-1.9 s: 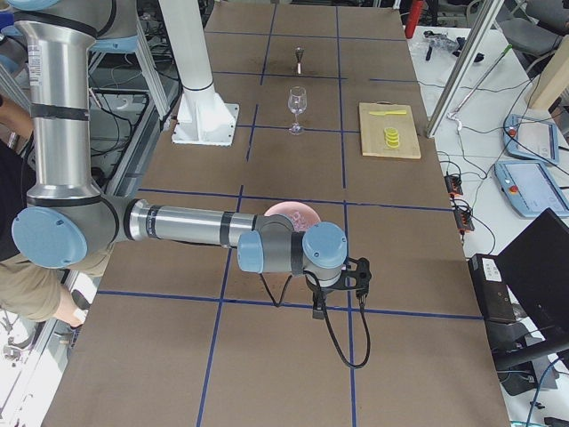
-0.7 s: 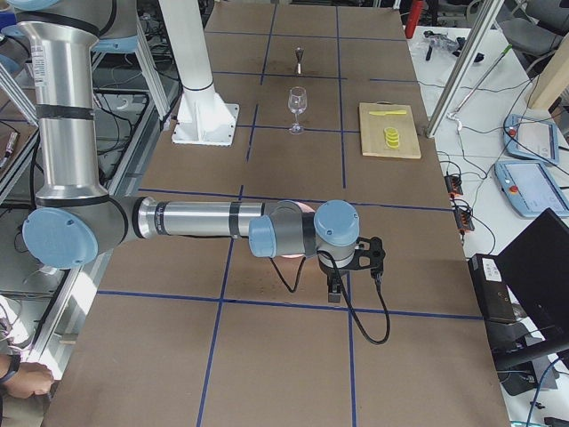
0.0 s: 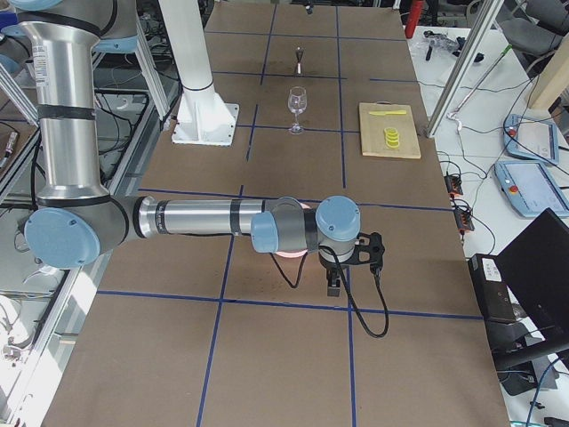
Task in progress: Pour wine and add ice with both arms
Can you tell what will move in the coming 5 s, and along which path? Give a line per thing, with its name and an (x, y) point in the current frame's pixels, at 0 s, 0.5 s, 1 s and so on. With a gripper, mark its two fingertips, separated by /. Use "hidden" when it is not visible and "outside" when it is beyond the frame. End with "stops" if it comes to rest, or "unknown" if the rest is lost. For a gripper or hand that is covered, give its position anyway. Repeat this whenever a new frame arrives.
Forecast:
steel jigger: (300, 61) (300, 61) (300, 61) (300, 61) (300, 61) (300, 61) (300, 61) (300, 61) (300, 60) (301, 56) (303, 50)
robot's left gripper: (310, 9)/(309, 14) (299, 26)/(299, 31) (291, 38)/(291, 45) (289, 47)/(290, 55) (293, 50)/(294, 59) (296, 57)/(297, 66) (297, 60)/(298, 67) (298, 61)/(299, 66) (299, 61)/(300, 64) (301, 58)/(301, 60) (304, 52)/(304, 54)
robot's right gripper: (334, 256)/(333, 288) (335, 249)/(332, 281) (335, 248)/(333, 279) (337, 242)/(335, 274) (337, 240)/(335, 271) (338, 232)/(335, 263) (338, 217)/(333, 246) (337, 215)/(332, 244) (336, 216)/(331, 245) (335, 216)/(331, 245) (329, 206)/(326, 233)

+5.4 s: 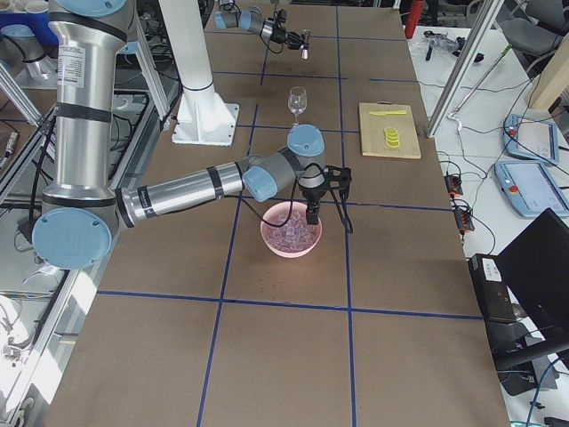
steel jigger: (305, 44) (309, 44) (312, 43) (311, 49) (309, 58) (306, 64) (305, 67) stops
robot's left gripper: (306, 47)/(306, 49) (311, 40)/(311, 42) (315, 43)/(314, 46) (315, 53)/(314, 56) (311, 62)/(310, 66) (308, 69)/(307, 72) (306, 73)/(304, 77) (307, 75)/(305, 80) (308, 74)/(306, 79) (310, 71)/(308, 75) (311, 68)/(310, 72)
robot's right gripper: (318, 198)/(315, 222) (305, 202)/(301, 226) (295, 208)/(290, 232) (292, 213)/(286, 236) stops

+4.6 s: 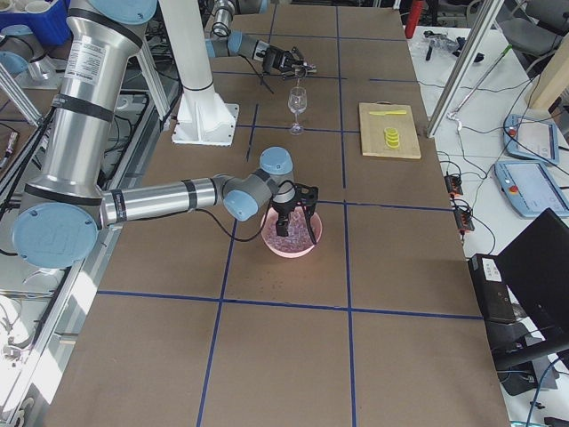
steel jigger: (305, 69) (304, 70) (303, 71) (304, 69) (304, 67) (306, 65) (308, 62) (310, 58) (312, 53) (313, 49) (314, 46)
clear ice cube: (284, 238) (284, 238) (284, 238) (284, 238) (284, 238) (284, 238) (284, 238) (284, 238) (284, 236) (286, 232) (288, 226)
robot's left gripper: (310, 70)/(308, 75) (311, 67)/(310, 72) (309, 70)/(307, 75) (307, 72)/(306, 76) (308, 69)/(306, 74) (310, 64)/(308, 69) (312, 61)/(310, 65) (315, 56)/(314, 61) (317, 53)/(316, 57) (318, 50)/(316, 55) (316, 46)/(315, 51)
robot's right gripper: (290, 212)/(285, 234) (290, 211)/(285, 234) (291, 211)/(285, 234) (291, 211)/(285, 234) (291, 212)/(286, 235) (291, 215)/(286, 238) (292, 215)/(286, 238) (291, 220)/(286, 241) (290, 224)/(286, 238) (289, 228)/(287, 234) (292, 221)/(290, 227)

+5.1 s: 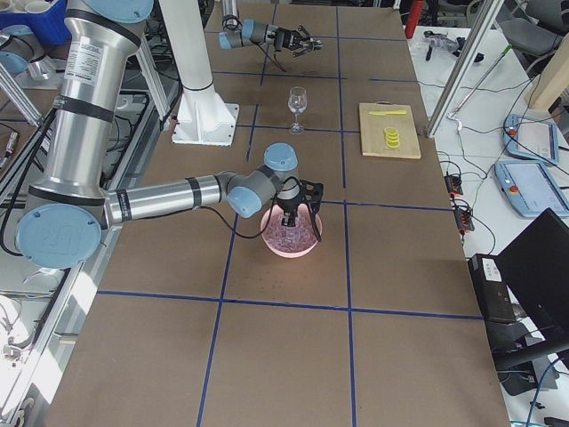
steel jigger: (314, 45) (312, 49) (310, 54) (310, 57) (310, 59) (309, 61) stops
clear ice cube: (288, 224) (293, 215) (298, 205) (302, 192) (303, 186) (304, 181) (306, 173) (309, 159) (313, 139) (318, 119) (311, 108)
robot's left gripper: (316, 45)/(315, 50) (314, 46)/(312, 50) (312, 54)/(311, 58) (311, 59)/(310, 61) (310, 60)/(310, 63) (309, 63)/(309, 66) (309, 63)/(308, 67) (307, 59)/(305, 68) (301, 60)/(297, 69) (293, 62)/(289, 72) (285, 56)/(280, 66)
robot's right gripper: (294, 218)/(292, 225) (298, 206)/(296, 213) (303, 199)/(301, 206) (308, 186)/(306, 193) (308, 177)/(307, 184) (309, 172)/(308, 179) (309, 168)/(309, 175) (316, 149)/(315, 157) (319, 134)/(318, 141) (321, 113)/(321, 120) (316, 89)/(315, 96)

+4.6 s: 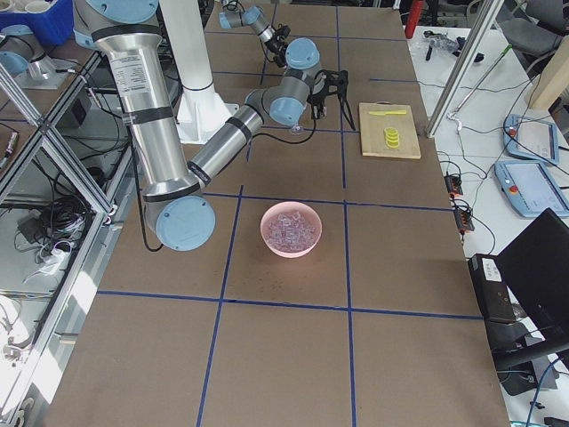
clear ice cube: (318, 117) (310, 107) (302, 97) (298, 96) (297, 103) hidden hidden hidden hidden (297, 106) (297, 106)
robot's left gripper: (292, 62)/(287, 72) (285, 56)/(280, 65) (286, 44)/(283, 53) (294, 34)/(291, 43) (299, 28)/(295, 38) (312, 15)/(308, 26) (331, 2)/(326, 13) outside/(334, 4) outside outside outside
robot's right gripper: (321, 109)/(321, 116) (315, 88)/(314, 95) (304, 86)/(304, 92) (296, 86)/(296, 92) (297, 80)/(296, 91) (299, 76)/(297, 96) (310, 88)/(309, 107) (331, 129)/(334, 148) (334, 181)/(341, 202) (332, 220)/(339, 247) (333, 231)/(339, 258)

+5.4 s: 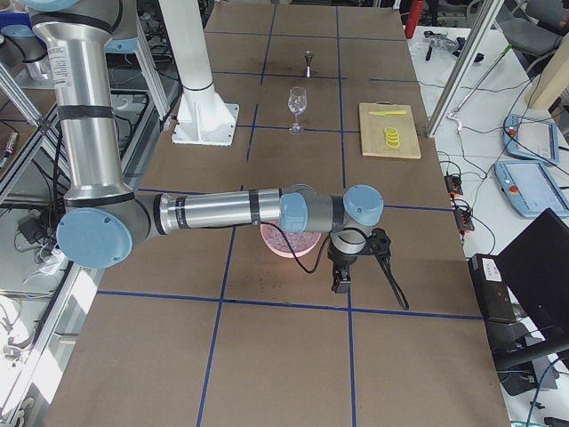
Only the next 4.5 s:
robot's right gripper: (330, 257)/(335, 286) (329, 276)/(331, 307) (331, 272)/(332, 303) (332, 269)/(334, 301) stops

